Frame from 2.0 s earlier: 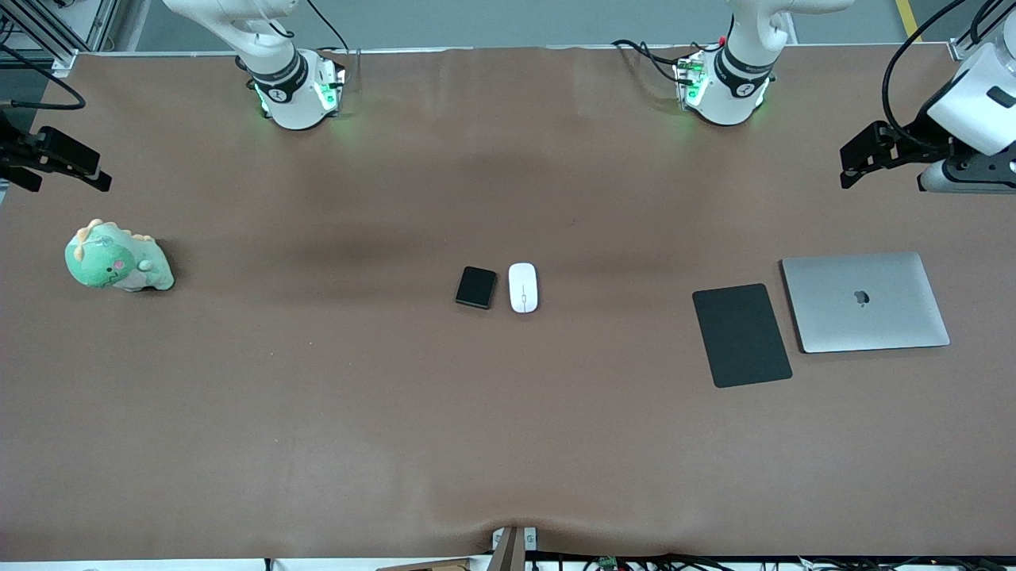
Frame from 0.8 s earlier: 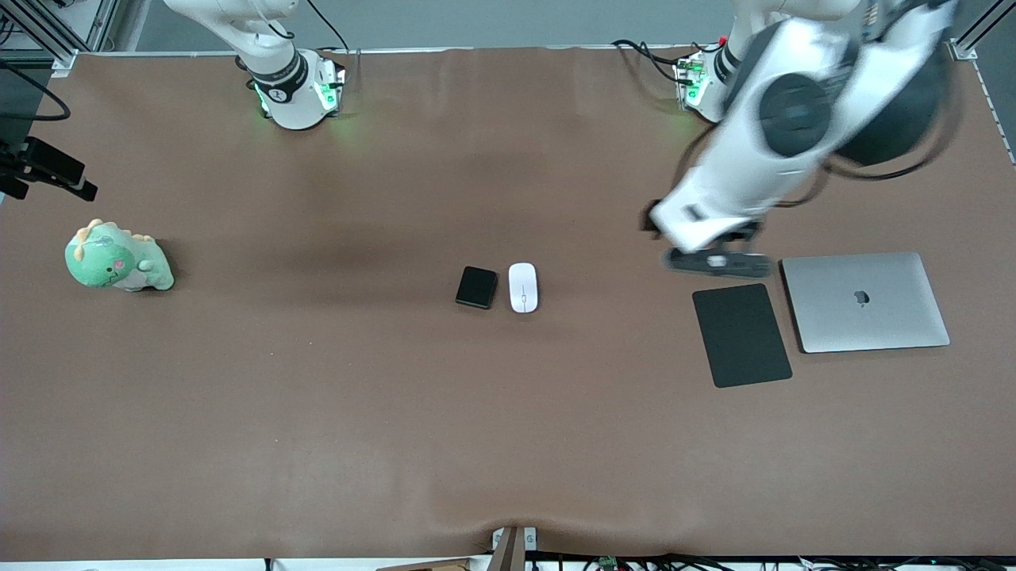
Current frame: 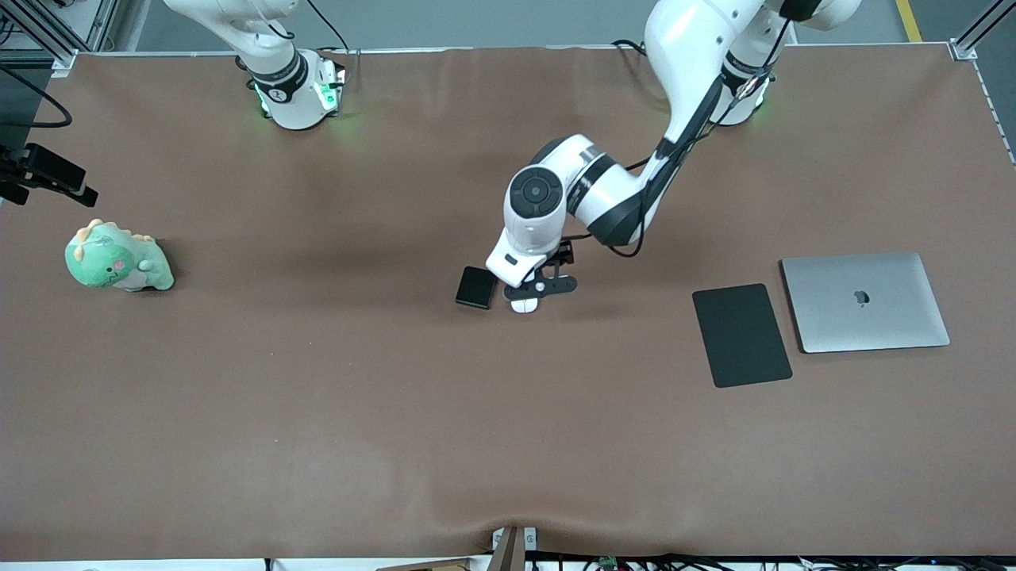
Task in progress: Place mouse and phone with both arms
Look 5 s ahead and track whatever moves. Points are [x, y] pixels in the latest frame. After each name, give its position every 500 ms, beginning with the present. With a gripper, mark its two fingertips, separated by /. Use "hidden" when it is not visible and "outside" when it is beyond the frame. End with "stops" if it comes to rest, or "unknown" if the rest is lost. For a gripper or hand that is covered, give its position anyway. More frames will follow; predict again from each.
white computer mouse: [522, 287] hidden hidden hidden hidden [736, 340] [734, 343] [744, 339] stops
robot's left gripper: [509, 271]/[553, 265] [503, 287]/[540, 281] [503, 291]/[539, 285] [510, 292]/[535, 288] [599, 323]/[627, 316] [730, 352]/[757, 344] [723, 350]/[747, 342] [734, 345]/[761, 336] [756, 353]/[800, 339] [842, 320]/[904, 309] [889, 228]/[963, 219]
robot's right gripper: [30, 200]/[94, 201] [57, 194]/[117, 195] [88, 204]/[143, 205] [139, 224]/[193, 224] [233, 249]/[286, 250] [306, 267]/[356, 272] [370, 278]/[417, 282] [419, 288]/[462, 293] [444, 289]/[484, 295] [457, 285]/[496, 292] [464, 283]/[496, 288]

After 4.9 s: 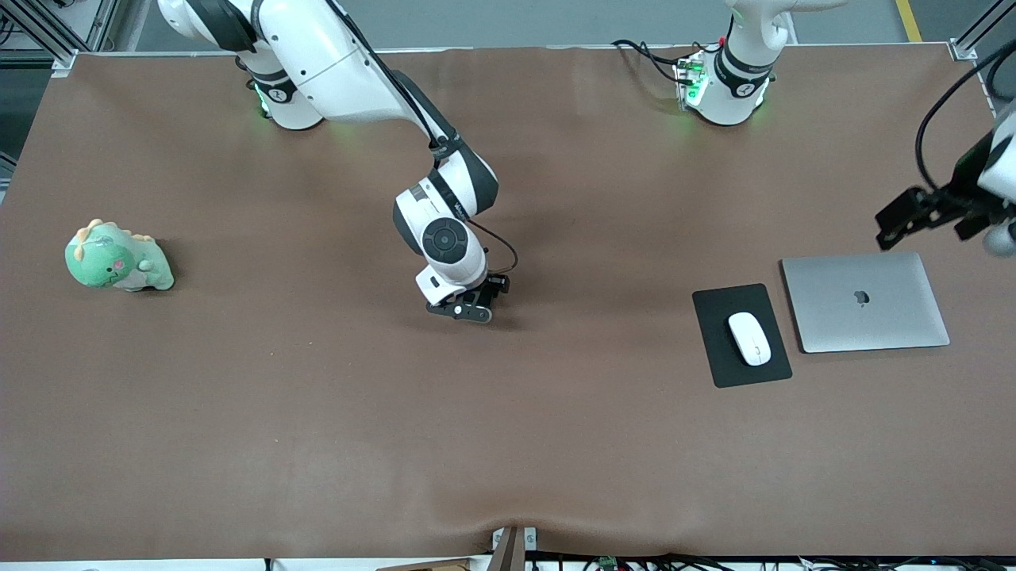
small black phone: [476, 287] [465, 296] [418, 307] [368, 311] [298, 306] [238, 299] [214, 288] [229, 282] stops
robot's left gripper: [884, 244]/[956, 235] [889, 190]/[962, 181] [875, 190]/[946, 183] stops
robot's right gripper: [463, 283]/[496, 288] [453, 288]/[485, 295] [405, 298]/[438, 309] [353, 304]/[386, 313] [281, 301]/[314, 309] [220, 298]/[252, 302] [202, 284]/[233, 286] [213, 280]/[244, 281] [186, 291]/[225, 292] [133, 312]/[179, 313] [68, 291]/[123, 289]

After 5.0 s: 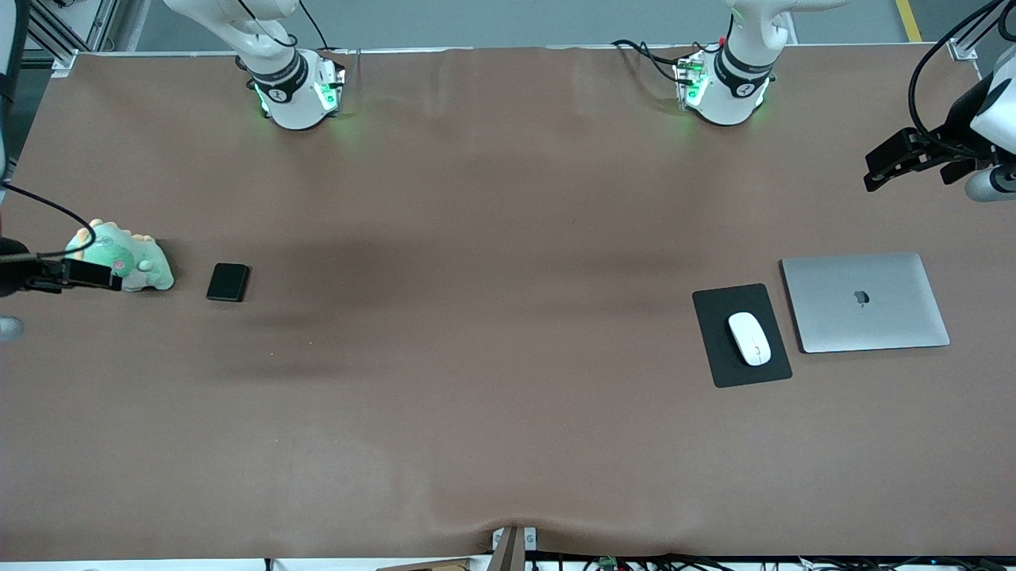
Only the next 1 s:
robot's right gripper: [64, 288]/[119, 285] [32, 253]/[95, 242] [10, 190]/[79, 178]

